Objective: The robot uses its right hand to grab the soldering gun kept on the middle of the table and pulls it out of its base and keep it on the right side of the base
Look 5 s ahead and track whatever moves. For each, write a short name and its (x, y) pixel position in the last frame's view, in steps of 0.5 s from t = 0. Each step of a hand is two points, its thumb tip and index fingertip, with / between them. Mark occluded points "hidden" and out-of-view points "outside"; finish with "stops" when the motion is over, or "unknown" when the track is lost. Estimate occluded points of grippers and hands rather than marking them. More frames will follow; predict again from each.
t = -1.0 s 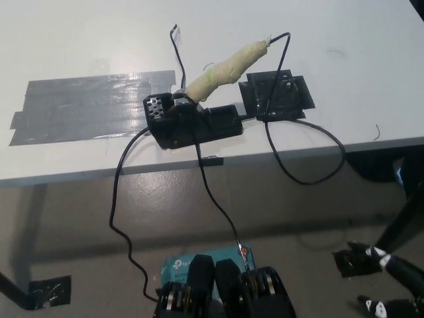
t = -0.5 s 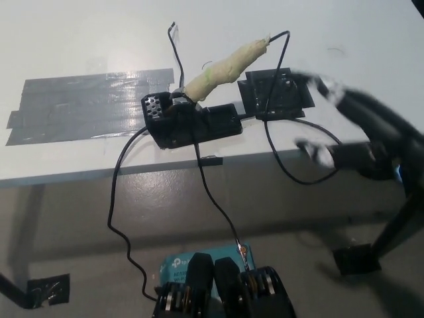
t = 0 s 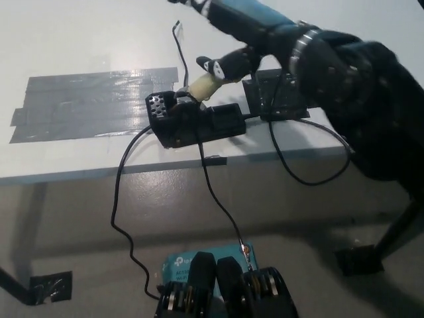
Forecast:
soldering iron with yellow-taped handle: (223, 72) (223, 72) (228, 73) (230, 73) (231, 75) (233, 75) (252, 35) (281, 12) (311, 47) (318, 85) (320, 114)
right robot hand: (197, 60)/(168, 0) (216, 85)/(180, 46) (229, 90)/(202, 62) (243, 84)/(223, 58) (249, 80)/(232, 64) (251, 79)/(235, 65) (278, 37)/(262, 20) (313, 16)/(302, 2) (339, 52)/(325, 38) (343, 92)/(329, 70) (346, 124)/(329, 84)

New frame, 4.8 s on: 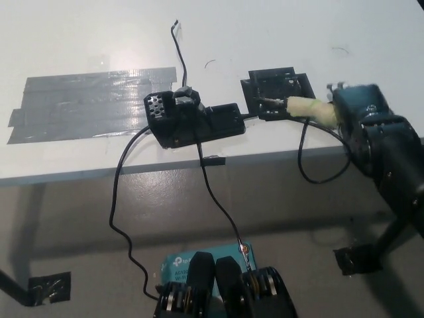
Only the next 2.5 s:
right robot hand: (346, 122)/(329, 87) (347, 127)/(328, 81) (351, 143)/(331, 84) (362, 230)/(355, 157) (358, 296)/(373, 248) (349, 269)/(360, 236)

